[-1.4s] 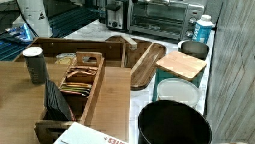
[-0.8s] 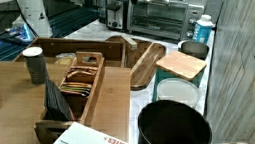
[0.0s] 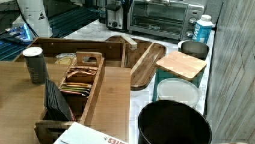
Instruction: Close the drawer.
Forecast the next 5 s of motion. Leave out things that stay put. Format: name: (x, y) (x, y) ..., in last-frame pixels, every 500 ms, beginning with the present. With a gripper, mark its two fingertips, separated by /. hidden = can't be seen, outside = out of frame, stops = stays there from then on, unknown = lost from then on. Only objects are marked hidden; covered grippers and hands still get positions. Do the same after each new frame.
black robot gripper: (125, 13)/(127, 13) (124, 16)/(127, 16) (123, 19)/(126, 19) (123, 23)/(126, 23) (124, 27)/(126, 27) (121, 31)/(123, 30) (116, 33)/(118, 32) (111, 37)/(112, 36) (104, 41)/(105, 40) (98, 46)/(99, 44) (95, 53)/(96, 51)

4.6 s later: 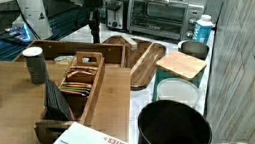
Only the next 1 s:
black robot gripper: (96, 47)/(98, 45) (94, 55)/(95, 53) (92, 63)/(93, 61)

